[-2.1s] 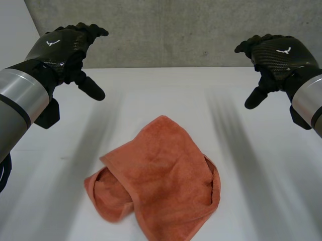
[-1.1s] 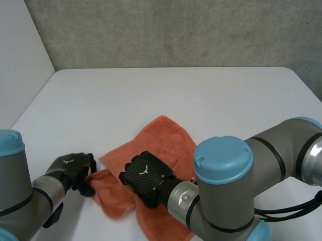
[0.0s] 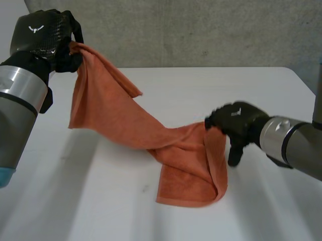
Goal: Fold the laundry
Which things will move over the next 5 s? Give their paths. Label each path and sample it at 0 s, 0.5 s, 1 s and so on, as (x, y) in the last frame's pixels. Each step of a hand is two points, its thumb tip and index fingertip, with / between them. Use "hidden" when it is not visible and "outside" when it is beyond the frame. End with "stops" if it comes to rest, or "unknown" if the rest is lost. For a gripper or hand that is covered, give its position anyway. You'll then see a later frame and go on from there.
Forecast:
orange towel: (149, 133) (153, 115) (161, 134) (169, 153) (171, 151) (169, 146) (162, 97) (156, 48) (160, 102) (162, 134) (163, 134)
left robot hand: (80, 58)/(80, 43) (80, 11)/(78, 0) (86, 67)/(85, 44) (92, 123)/(92, 88) (111, 152)/(115, 109) (135, 160)/(134, 136) outside outside outside (102, 157)/(113, 125) (104, 154)/(112, 129)
right robot hand: (232, 164)/(207, 127) (199, 142)/(185, 107) (206, 142)/(193, 116) (213, 142)/(201, 125) (207, 126)/(197, 107) (190, 105)/(181, 84) (209, 58)/(201, 42) (227, 10)/(220, 0) (217, 107)/(206, 89) (211, 164)/(198, 144) (211, 164)/(200, 145)

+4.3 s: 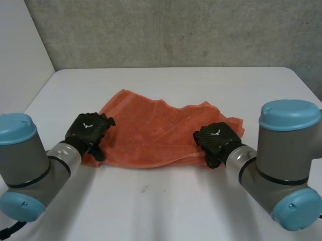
orange towel: (162, 134) (163, 134) (163, 134) (164, 134) (157, 128) (150, 122) (143, 115) (153, 135) (154, 138) (153, 138) (157, 142)
left robot hand: (101, 159)/(114, 124) (103, 155)/(113, 128) (105, 152)/(111, 131) (107, 149)/(110, 135) (101, 115)/(105, 99) (96, 81)/(99, 63) (91, 46)/(94, 28) (78, 77)/(82, 62) (75, 77)/(77, 62) (77, 77)/(80, 63) (79, 90)/(81, 76)
right robot hand: (211, 165)/(197, 143) (211, 164)/(199, 144) (211, 164)/(201, 145) (211, 163)/(202, 146) (217, 153)/(210, 139) (223, 144)/(217, 131) (229, 134)/(224, 124) (240, 151)/(227, 123) (243, 178)/(227, 147) (247, 190)/(232, 164) (250, 188)/(236, 165)

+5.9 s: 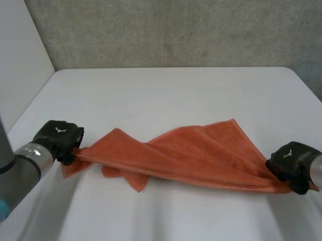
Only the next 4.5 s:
orange towel: (189, 160) (148, 33) (165, 134) (164, 137) (169, 147) (170, 139) (169, 137) (169, 137) (195, 139) (221, 142)
left robot hand: (71, 159)/(77, 147) outside (75, 156)/(81, 140) (45, 150)/(50, 135) (57, 152)/(67, 136) (83, 124)/(91, 109) (78, 123)/(91, 93) (72, 133)/(85, 91) (74, 141)/(83, 97) (73, 142)/(83, 98)
right robot hand: (297, 190)/(274, 172) outside (265, 153)/(256, 141) (294, 157)/(282, 145) (286, 162)/(271, 148) (262, 128)/(252, 110) (266, 130)/(256, 98) (270, 152)/(261, 120) outside outside

